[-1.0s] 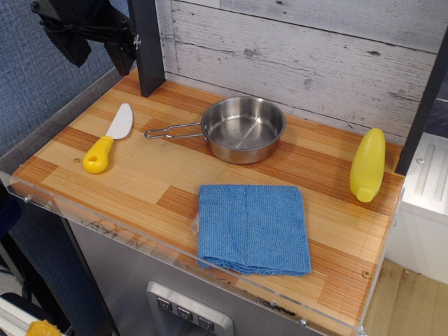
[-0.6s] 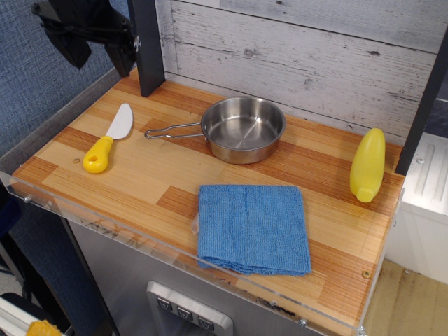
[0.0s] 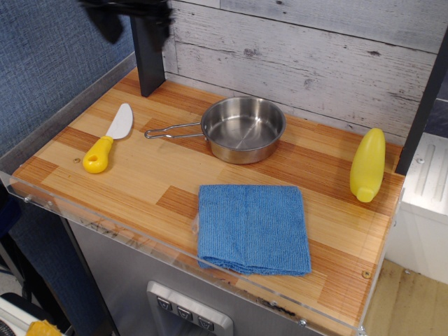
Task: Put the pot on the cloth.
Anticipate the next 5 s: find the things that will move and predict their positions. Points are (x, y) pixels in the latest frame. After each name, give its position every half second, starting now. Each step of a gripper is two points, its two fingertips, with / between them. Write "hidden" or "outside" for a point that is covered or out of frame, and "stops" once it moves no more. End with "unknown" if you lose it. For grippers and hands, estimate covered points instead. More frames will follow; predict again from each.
silver pot with wire handle: (239, 130) (239, 130) (239, 130) (239, 130) (244, 134) (248, 137) (231, 125) (225, 80) (220, 74) (216, 132) (221, 194)
black robot gripper: (114, 42)/(158, 50) (160, 66)/(200, 79) (181, 84)/(218, 100) (196, 109)/(232, 124) (209, 130)/(224, 138) (213, 134)/(221, 138) (196, 121)/(203, 125) (188, 81)/(195, 85) (181, 75)/(190, 78) (180, 124)/(189, 129) (187, 177)/(197, 183)

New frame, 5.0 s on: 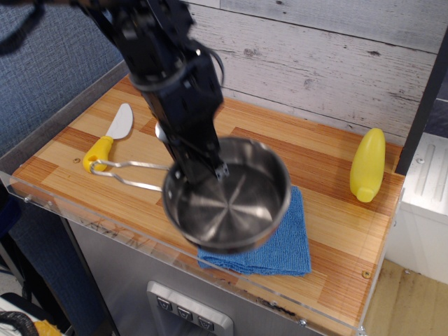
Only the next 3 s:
silver pot with wire handle: (221, 194) (250, 231) (281, 232) (282, 232) (279, 230) stops
black robot gripper: (187, 177)/(197, 183) (217, 213)/(226, 219) (246, 215)/(254, 220) (245, 214)/(256, 221) (236, 208)/(262, 226) (230, 165)/(263, 188) (224, 123)/(263, 149)

